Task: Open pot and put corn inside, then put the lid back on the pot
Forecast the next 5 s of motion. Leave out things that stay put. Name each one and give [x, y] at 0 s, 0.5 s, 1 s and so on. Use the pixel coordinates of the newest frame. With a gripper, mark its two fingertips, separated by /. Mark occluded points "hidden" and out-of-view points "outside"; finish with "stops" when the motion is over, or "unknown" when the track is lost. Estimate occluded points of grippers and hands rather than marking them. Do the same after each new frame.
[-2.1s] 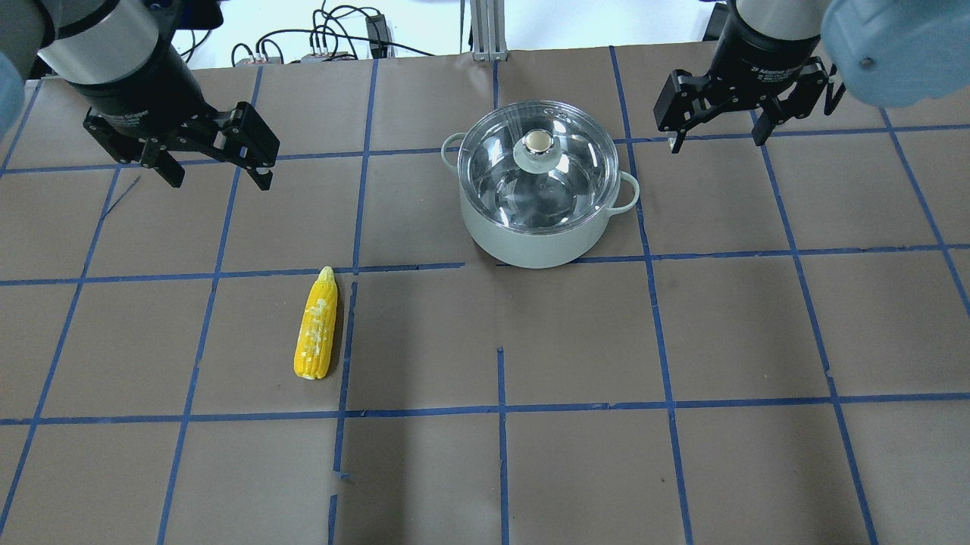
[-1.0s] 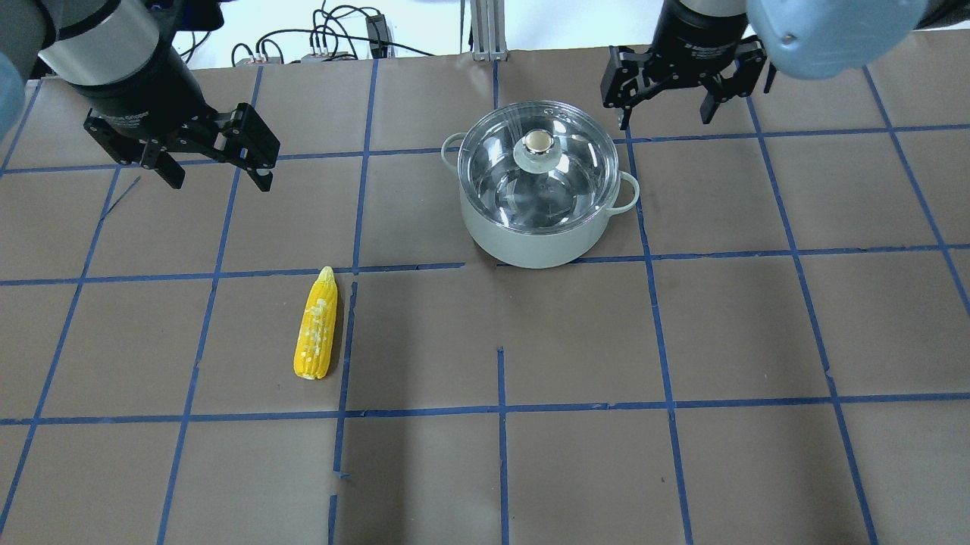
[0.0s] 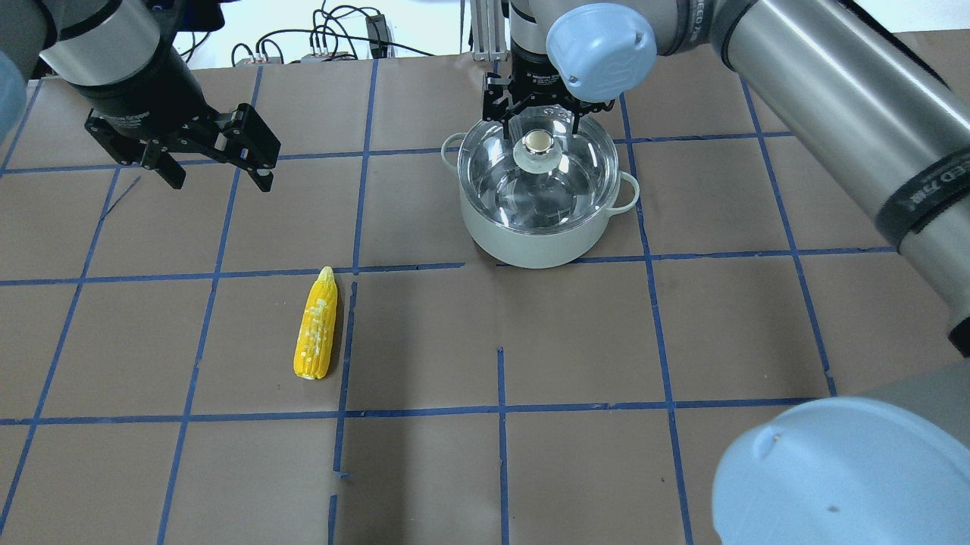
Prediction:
glass pot lid: [538, 165] [538, 165] [538, 165] [538, 165] [544, 160] [572, 142] [648, 121] [701, 133] [720, 142] stops
robot's left gripper: [184, 182]/[266, 184] [187, 188]/[268, 190] [189, 191]/[269, 194] [189, 192]/[269, 194] [188, 191]/[269, 194] [190, 196]/[270, 199] [223, 251]/[293, 252] [267, 299]/[325, 303] [284, 327]/[337, 332] [292, 330]/[341, 335] [306, 323]/[329, 326]
robot's right gripper: [511, 134]/[573, 130] [511, 143]/[571, 139] [514, 145]/[569, 141] [522, 146]/[558, 143] [527, 139]/[560, 136] [555, 112]/[592, 110] [639, 77]/[682, 76] [687, 96]/[730, 94] [707, 106]/[750, 105] stops

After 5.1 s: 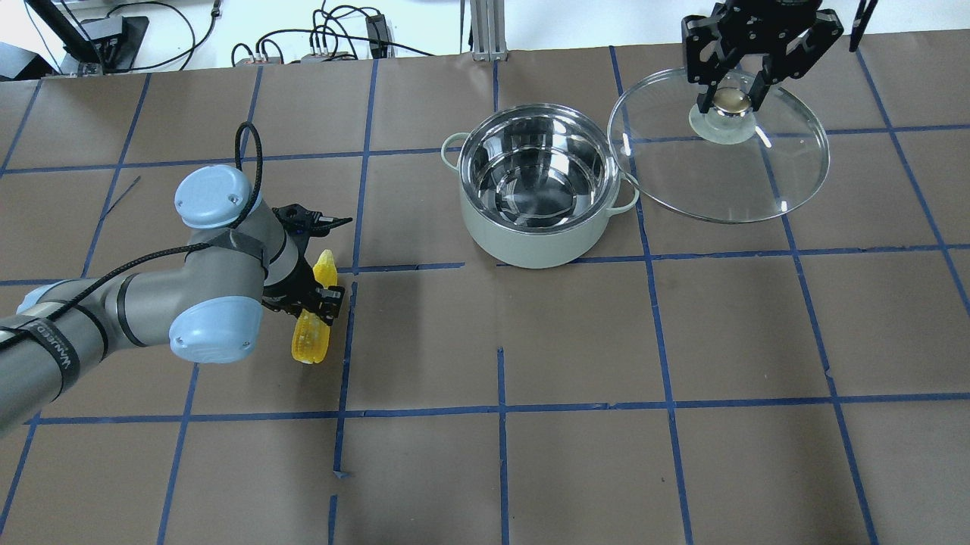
glass pot lid: [718, 144] [719, 144] [721, 145] [721, 145] [721, 145] [721, 145] [721, 145] [678, 145] [632, 145] [585, 145] [564, 151]
yellow corn cob: [315, 309] [329, 236] [401, 173] [486, 143] [505, 157] [515, 173] [517, 185] stops
robot's left gripper: [306, 316]/[329, 318] [316, 245]/[337, 245] [404, 170]/[419, 168] [484, 139]/[500, 135] [501, 151]/[515, 148] [507, 164]/[522, 162] [496, 171]/[535, 167] [476, 150]/[534, 144] [380, 132]/[443, 125] [219, 145]/[297, 145] [185, 169]/[268, 168]
robot's right gripper: [705, 108]/[749, 106] [705, 109]/[749, 107] [707, 109]/[751, 108] [708, 110]/[751, 108] [708, 109]/[752, 108] [708, 109]/[752, 108] [707, 110]/[751, 108] [707, 109]/[750, 107] [669, 108]/[713, 106] [575, 114]/[615, 110] [524, 123]/[558, 118]

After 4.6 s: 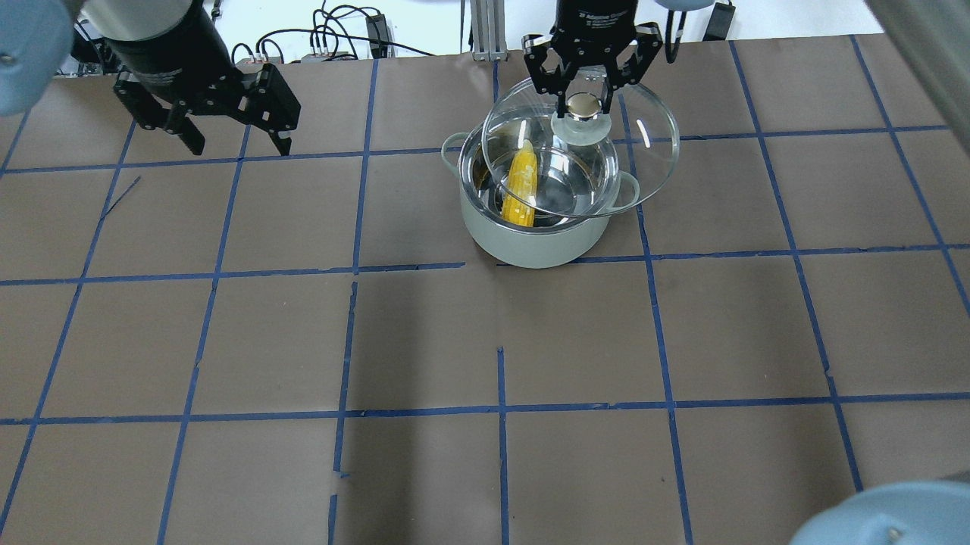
glass pot lid: [580, 145] [562, 152] [543, 159] [534, 162] stops
robot's left gripper: [208, 148]/[287, 148] [186, 169]/[269, 168] stops
robot's right gripper: [566, 114]/[605, 110] [522, 125]/[557, 120] [519, 139]/[552, 134] [521, 144]/[553, 139] [521, 142]/[553, 137] [520, 141]/[552, 137] [519, 140]/[551, 135] [517, 135]/[554, 130] [512, 129]/[562, 121] [541, 87]/[607, 79] [628, 80]/[704, 72]

